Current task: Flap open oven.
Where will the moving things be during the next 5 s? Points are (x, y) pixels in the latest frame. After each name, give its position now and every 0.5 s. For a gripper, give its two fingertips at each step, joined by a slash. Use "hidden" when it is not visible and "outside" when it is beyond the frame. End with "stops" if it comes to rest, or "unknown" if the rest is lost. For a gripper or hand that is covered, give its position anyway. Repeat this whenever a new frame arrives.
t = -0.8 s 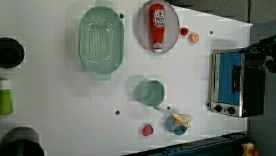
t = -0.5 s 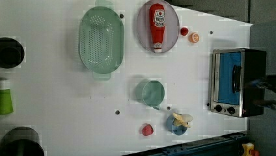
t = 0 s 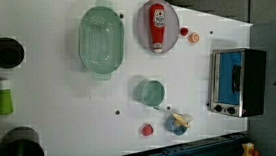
blue oven door with black handle: (229, 78) (229, 78) (229, 78) (229, 78) (229, 78) (229, 78) (229, 78) (229, 78) (226, 78) (219, 78) (208, 78)
robot gripper: outside outside (261, 86)/(261, 89) (262, 83)/(263, 85) (254, 82)/(254, 84) (243, 81)/(243, 83) (237, 81)/(237, 83) (235, 80)/(235, 82) (226, 77)/(226, 79) (213, 74)/(213, 77) (194, 76)/(194, 79)

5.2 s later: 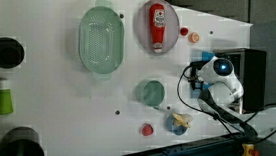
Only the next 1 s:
robot gripper: (191, 78)/(191, 80) (192, 72)/(192, 75) (192, 67)/(192, 71)

